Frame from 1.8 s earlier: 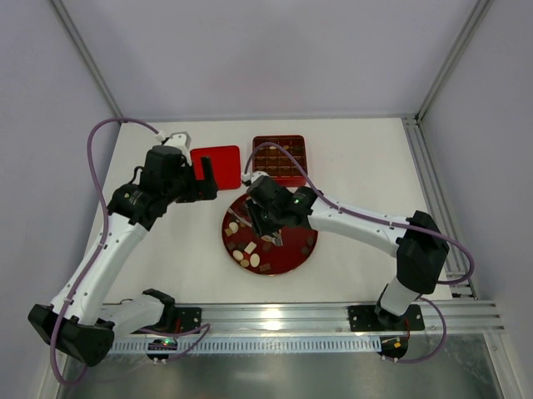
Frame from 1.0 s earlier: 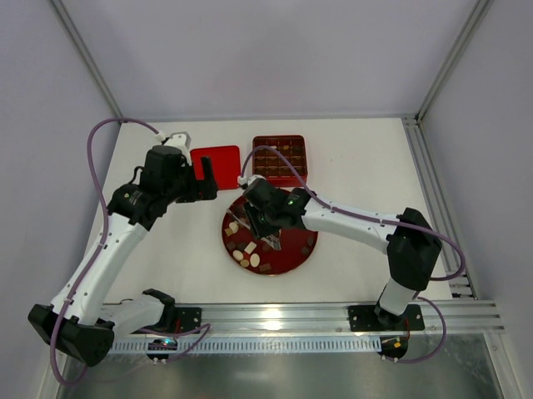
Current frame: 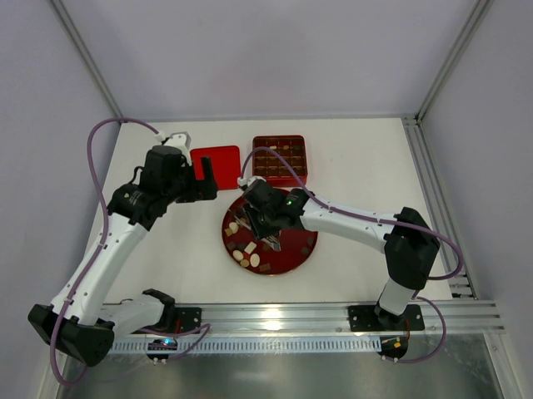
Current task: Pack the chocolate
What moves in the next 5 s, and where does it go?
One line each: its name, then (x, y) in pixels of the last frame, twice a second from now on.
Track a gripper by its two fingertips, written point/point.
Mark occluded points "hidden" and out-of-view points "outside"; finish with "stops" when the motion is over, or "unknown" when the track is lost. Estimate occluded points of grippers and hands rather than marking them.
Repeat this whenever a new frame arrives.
metal tongs: (257, 229) (259, 229) (261, 226) (261, 220) (267, 196) (274, 167) (276, 162) (277, 165) (278, 165) (280, 165) (275, 203)
dark chocolate piece: (242, 211) (242, 211) (242, 209) (240, 202) (247, 178) (258, 149) (261, 145) (262, 149) stops
robot's right gripper: (255, 235)/(263, 231) (257, 234)/(265, 230) (258, 230)/(265, 227) (260, 225)/(267, 222) (274, 205)/(281, 203) (279, 160)/(286, 159) (274, 165)/(280, 164) (273, 168)/(280, 167) (271, 166)/(280, 165) (276, 165)/(285, 164) (270, 221)/(279, 217)

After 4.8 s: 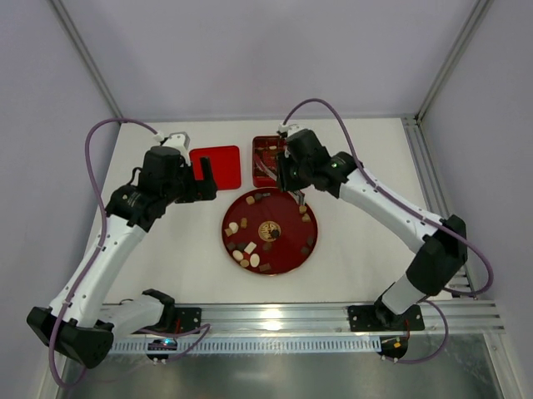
metal tongs: (281, 180) (270, 227) (267, 233) (266, 235) (265, 236) (266, 239) (266, 239) (270, 231) (277, 210) (288, 165) (287, 163)
caramel-brown chocolate piece: (244, 223) (244, 223) (244, 223) (243, 223) (243, 223) (245, 221) (247, 219) (250, 213) (257, 192) (272, 145) (274, 150)
robot's right gripper: (278, 185)/(287, 182) (267, 233)/(276, 229) (263, 237)/(272, 234) (261, 240)/(270, 236) (262, 242)/(271, 238) (263, 243)/(272, 239) (265, 243)/(272, 239) (268, 234)/(275, 231) (276, 218)/(283, 216) (288, 169)/(296, 168) (282, 165)/(289, 164)

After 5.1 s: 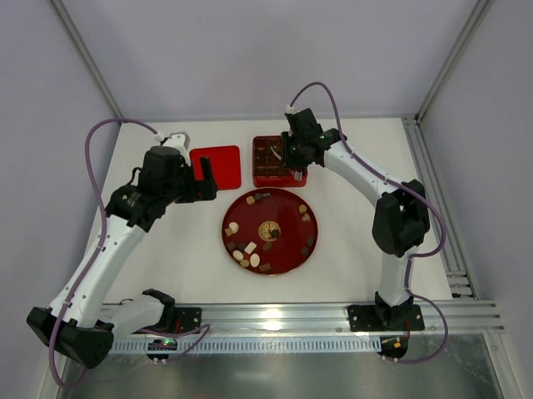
metal tongs: (286, 163) (286, 163) (286, 163) (287, 163) (287, 163) (293, 156) (315, 160) (346, 172) (356, 178) stops
robot's right gripper: (282, 165)/(289, 164) (282, 165)/(289, 165) (282, 165)/(290, 165) (283, 165)/(290, 164) (283, 165)/(291, 164) (284, 162)/(292, 162) (342, 152)/(351, 155) (350, 175)/(360, 178) (347, 185)/(363, 190) (345, 188)/(365, 193) (344, 190)/(367, 197)

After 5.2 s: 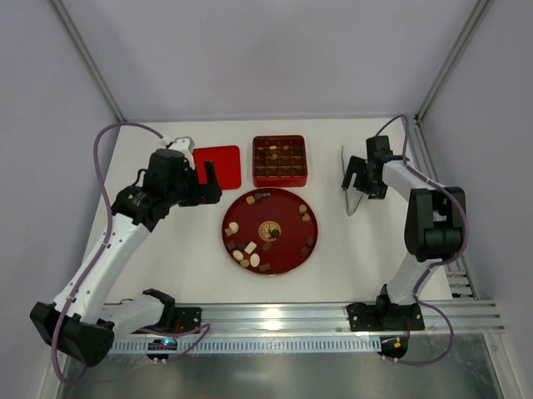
robot's left gripper: (191, 193)/(220, 191) (193, 174)/(223, 171) (182, 158)/(207, 156) (216, 168)/(234, 167) (197, 164)/(214, 162) (177, 168)/(193, 164) (180, 167)/(192, 162) (184, 167)/(189, 166) (188, 165)/(188, 165) (186, 168)/(186, 168) (187, 172)/(187, 172)
robot's right gripper: (345, 189)/(368, 197) (340, 176)/(363, 184) (312, 165)/(336, 169) (298, 163)/(320, 166) (285, 157)/(306, 159) (263, 163)/(282, 164) (248, 163)/(266, 163) (247, 164)/(266, 163) (247, 163)/(265, 163) (242, 164)/(260, 164) (234, 166)/(250, 167)

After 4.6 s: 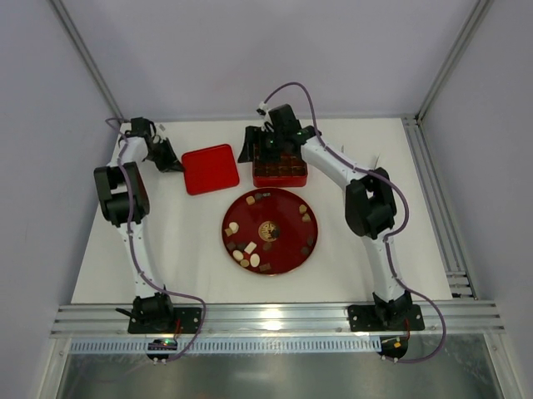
red square lid: (210, 170) (211, 169) (212, 168) (212, 168) (212, 168) (212, 166) (210, 164) (210, 164) (214, 155) (227, 140) (247, 137)
robot's left gripper: (185, 169)/(185, 169) (186, 173)/(186, 173) (187, 174)/(187, 174) (187, 174)/(187, 174) (187, 175)/(187, 175) (189, 175)/(189, 175) (189, 175)/(189, 175) (188, 176)/(190, 174) (169, 160)/(183, 150) (197, 131)/(220, 133) (243, 154)/(265, 170)
robot's right gripper: (239, 161)/(256, 162) (229, 169)/(246, 170) (228, 167)/(245, 167) (227, 163)/(245, 164) (225, 163)/(243, 163) (220, 166)/(235, 167) (219, 164)/(224, 165) (223, 165)/(225, 165) (226, 155)/(228, 156) (244, 139)/(246, 140) (264, 141)/(265, 141)

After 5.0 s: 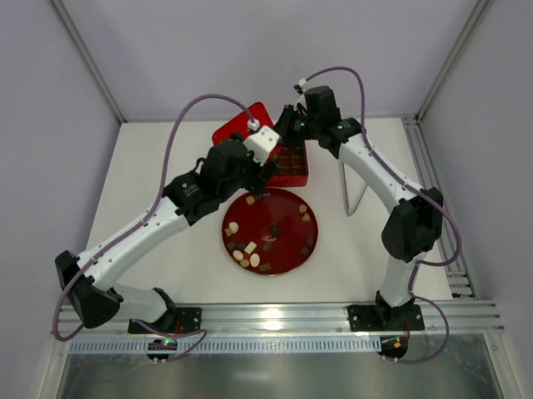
red square lid: (247, 137) (249, 145) (248, 146) (248, 146) (251, 143) (260, 146) (253, 131) (250, 121) (265, 129) (274, 135) (276, 148)
robot's left gripper: (243, 154)/(265, 170) (254, 155)/(270, 175) (250, 151)/(262, 168) (248, 154)/(255, 164) (250, 156)/(251, 157) (257, 157)/(257, 157) (261, 149)/(262, 150) (251, 121)/(252, 121) (265, 128)/(265, 128) (265, 133)/(265, 132) (265, 145)/(265, 145)
robot's right gripper: (264, 141)/(265, 141) (266, 147)/(268, 148) (267, 148)/(268, 149) (268, 148)/(269, 149) (268, 143)/(269, 145) (270, 132)/(284, 143) (300, 116)/(316, 129) (311, 120)/(329, 133) (303, 138)/(321, 149) stops

